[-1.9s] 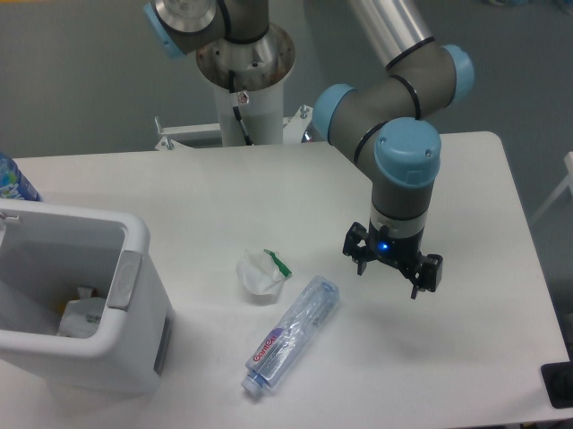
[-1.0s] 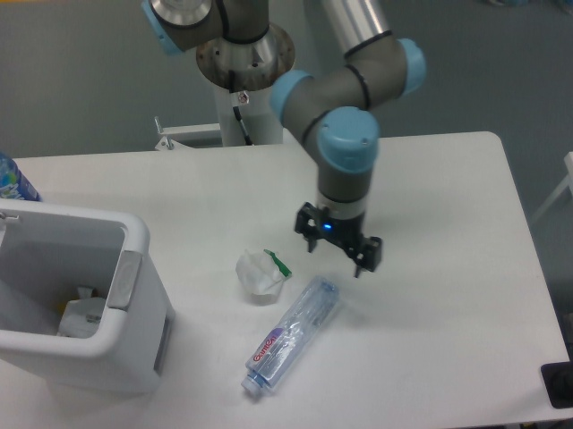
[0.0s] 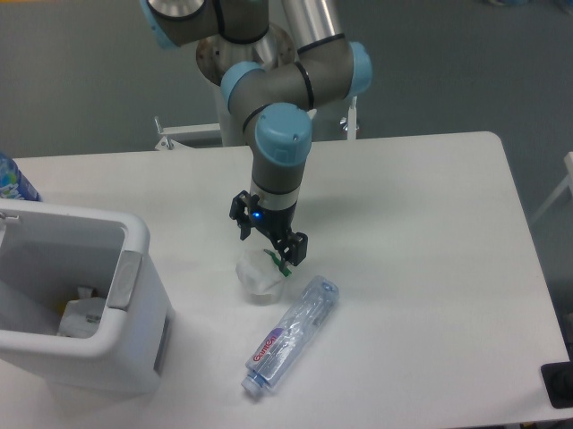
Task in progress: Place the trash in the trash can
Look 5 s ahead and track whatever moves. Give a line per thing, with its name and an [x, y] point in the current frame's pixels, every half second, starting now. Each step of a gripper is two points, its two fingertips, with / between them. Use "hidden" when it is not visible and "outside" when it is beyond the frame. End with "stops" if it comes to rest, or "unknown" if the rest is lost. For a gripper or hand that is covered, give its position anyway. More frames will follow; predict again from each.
crumpled white and green wrapper: [262, 274] [262, 274] [264, 279] [268, 287] [231, 289] [162, 286] [83, 276] [61, 293] [82, 313] stops
gripper: [283, 267]/[247, 239] [270, 275]/[236, 246] [256, 269]/[256, 269] [268, 271]/[268, 271] [250, 293]/[250, 293] [213, 289]/[213, 289] [82, 255]/[82, 255] [66, 259]/[3, 211] [186, 298]/[118, 260] [302, 374]/[239, 350] [299, 389]/[245, 368]

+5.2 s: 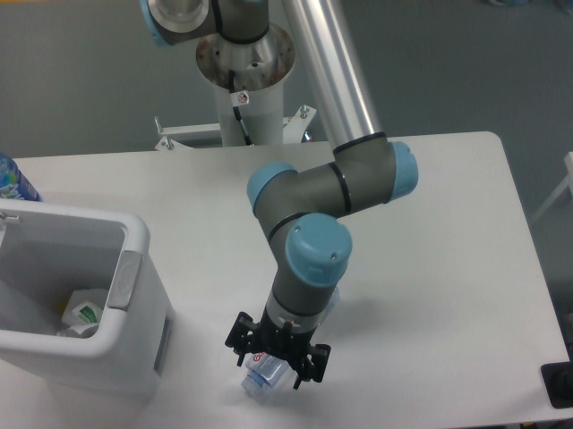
clear plastic water bottle: [293, 334] [293, 334] [293, 334] [293, 335] [293, 338] [296, 348] [268, 345] [163, 301] [62, 260] [19, 254] [34, 259]
gripper: [294, 384]/[242, 363] [294, 382]/[246, 359] [293, 382]/[247, 359] [297, 382]/[253, 358] [288, 380]/[261, 365] [284, 381]/[272, 375] [298, 383]/[282, 376] [195, 322]/[175, 310] [43, 272]/[24, 255] outside outside

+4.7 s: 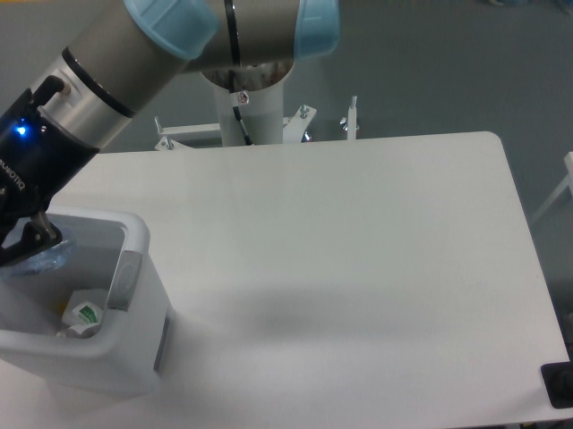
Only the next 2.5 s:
clear plastic water bottle: [11, 252] [53, 265] [81, 273] [93, 277] [102, 282] [102, 282]
gripper: outside outside [153, 313]/[81, 260] [312, 327]/[247, 293] [402, 326]/[340, 306] [454, 312]/[396, 289]

